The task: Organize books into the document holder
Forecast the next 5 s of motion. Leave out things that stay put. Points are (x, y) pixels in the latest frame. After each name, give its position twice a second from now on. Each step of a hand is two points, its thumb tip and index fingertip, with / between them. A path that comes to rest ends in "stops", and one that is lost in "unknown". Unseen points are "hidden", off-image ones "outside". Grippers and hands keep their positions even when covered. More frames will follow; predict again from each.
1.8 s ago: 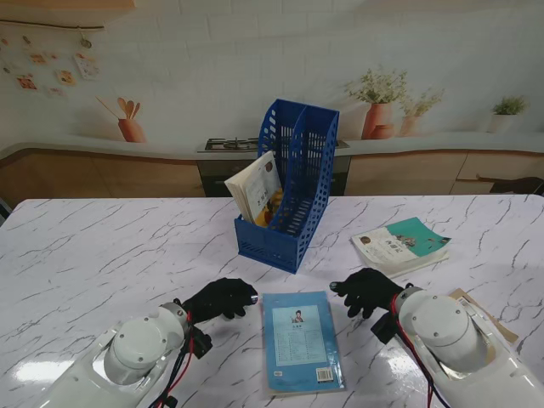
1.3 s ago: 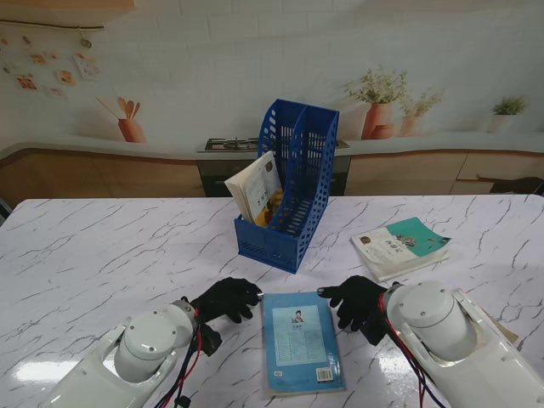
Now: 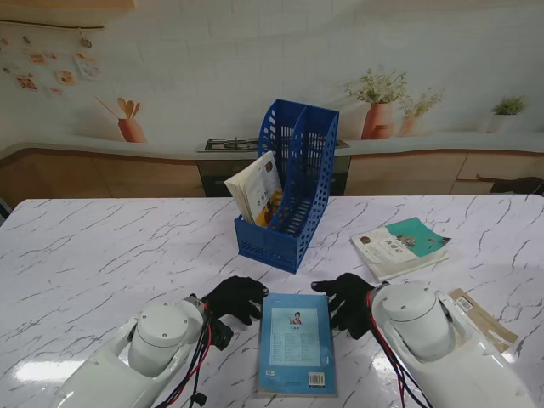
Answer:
blue book: (296, 343) (291, 338) (291, 343) (293, 350) (297, 353) (302, 336) (311, 307) (315, 290) (316, 279) (315, 274) (315, 272)
left hand: (266, 291)/(265, 300) (269, 291)/(265, 286) (272, 298)/(269, 288) (274, 308)/(274, 295) (275, 308)/(278, 295) (267, 295)/(274, 279) (258, 274)/(261, 249) (272, 248)/(274, 221) (286, 237)/(291, 207) (289, 244)/(296, 216) (291, 249)/(296, 224)
right hand: (314, 286)/(328, 306) (311, 282)/(323, 303) (308, 294)/(315, 302) (305, 311)/(306, 301) (305, 318)/(303, 299) (306, 301)/(302, 280) (311, 273)/(308, 250) (313, 260)/(307, 235) (311, 251)/(304, 227) (309, 246)/(300, 222) (306, 246)/(298, 220)

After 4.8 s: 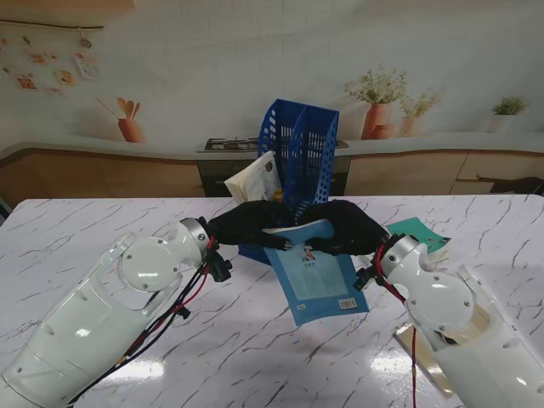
blue book: (315, 271) (315, 273) (314, 272) (302, 278) (275, 241) (257, 199) (252, 179) (250, 162) (255, 157) (258, 165) (260, 177)
left hand: (290, 246)/(295, 222) (291, 253)/(298, 226) (292, 257)/(297, 227) (285, 257)/(292, 226) (263, 222)/(263, 195) (246, 171)/(243, 148) (243, 150)/(240, 128) (242, 132)/(237, 111) (248, 129)/(242, 110) (252, 140)/(247, 121) (256, 154)/(253, 135)
right hand: (307, 245)/(298, 220) (306, 246)/(298, 220) (304, 243)/(297, 221) (320, 222)/(319, 201) (351, 225)/(352, 210) (361, 233)/(362, 220) (363, 234)/(363, 221) (365, 234)/(365, 222) (365, 235)/(365, 224) stops

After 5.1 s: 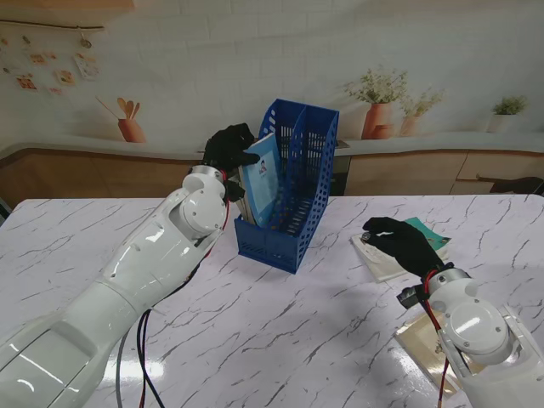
blue book: (260, 180) (260, 191) (260, 200) stops
tan book: (455, 340) (455, 340) (455, 340) (455, 340) (455, 340) (455, 340) (455, 340) (455, 340) (453, 341) (441, 346) (435, 349)
left hand: (258, 158)/(254, 139) (261, 166)/(259, 145) (264, 173)/(263, 151) (265, 170)/(261, 151) (249, 207)/(247, 187) (239, 235)/(237, 218) (240, 238)/(238, 223) (241, 241)/(240, 227) (242, 244)/(240, 231) stops
right hand: (363, 237)/(363, 227) (363, 238)/(363, 227) (362, 238)/(362, 228) (362, 239)/(361, 229) (365, 246)/(365, 236) (378, 260)/(380, 253) (385, 281)/(389, 278) (392, 302)/(398, 304) (397, 320)/(404, 326) (390, 327)/(397, 334) (395, 334)/(401, 343)

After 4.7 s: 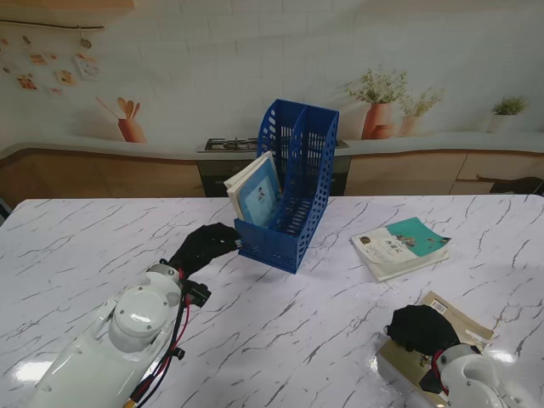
tan book: (435, 349) (435, 350) (434, 351) (434, 351) (434, 351) (434, 351) (414, 343) (388, 342) (361, 336) (327, 330) (302, 322)
left hand: (239, 243)/(238, 233) (242, 243)/(241, 233) (244, 242)/(243, 233) (241, 243)/(241, 234) (246, 242)/(245, 232) (250, 236)/(249, 226) (248, 235)/(247, 226) (243, 236)/(241, 227) (236, 237)/(235, 229) (235, 241)/(233, 233) (237, 252)/(237, 245)
right hand: (387, 330)/(394, 338) (401, 338)/(408, 346) (407, 341)/(413, 349) (380, 324)/(385, 331) (411, 323)/(424, 323) (420, 346)/(429, 358) (406, 331)/(414, 348) (382, 337)/(390, 349) (360, 333)/(364, 342) (326, 327)/(331, 333) (302, 320)/(306, 323)

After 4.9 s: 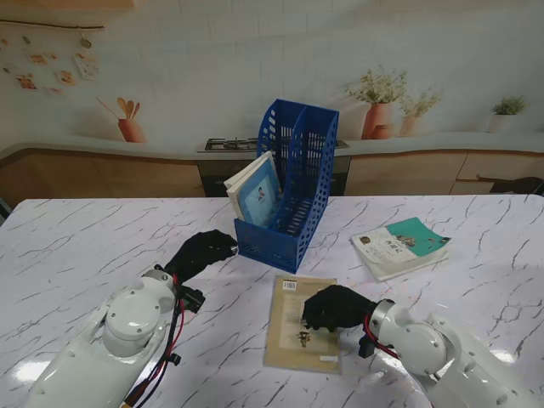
tan book: (303, 322) (297, 322) (297, 322) (297, 322) (297, 322) (297, 322) (296, 322) (299, 323) (302, 328) (302, 323) (302, 310)
left hand: (235, 249)/(235, 242) (243, 261)/(242, 255) (251, 268)/(246, 271) (258, 269)/(251, 280) (264, 267)/(257, 279) (269, 264)/(263, 277) (270, 265)/(265, 281) (270, 269)/(266, 286) (279, 287)/(271, 283) (283, 290)/(275, 272) (283, 281)/(276, 258)
right hand: (303, 321)/(308, 326) (301, 314)/(306, 309) (315, 295)/(330, 299) (314, 288)/(334, 297) (312, 288)/(331, 297) (309, 287)/(328, 297) (305, 287)/(324, 298) (303, 287)/(323, 298) (302, 288)/(319, 295) (302, 285)/(318, 288) (305, 278)/(320, 278)

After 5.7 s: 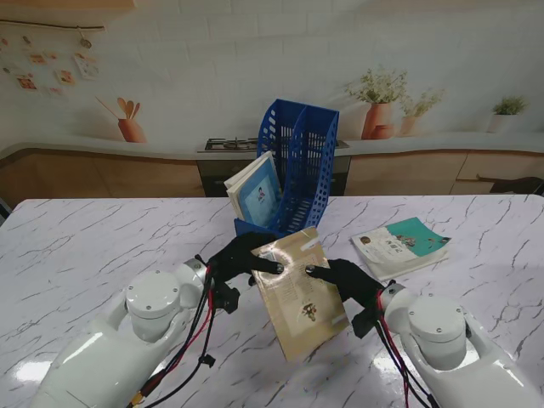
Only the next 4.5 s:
tan book: (301, 292) (303, 287) (307, 289) (308, 290) (306, 290) (303, 292) (281, 262) (256, 211) (257, 186) (266, 175)
left hand: (281, 268)/(277, 240) (284, 263)/(278, 235) (283, 261)/(281, 239) (286, 260)/(283, 240) (286, 265)/(284, 240) (286, 264)/(284, 239) (266, 237)/(262, 211) (243, 189)/(238, 161) (247, 163)/(241, 137) (258, 151)/(254, 127)
right hand: (308, 269)/(323, 265) (311, 269)/(321, 252) (313, 269)/(321, 251) (312, 268)/(319, 249) (309, 268)/(317, 249) (320, 255)/(316, 240) (348, 240)/(344, 228) (352, 236)/(348, 225) stops

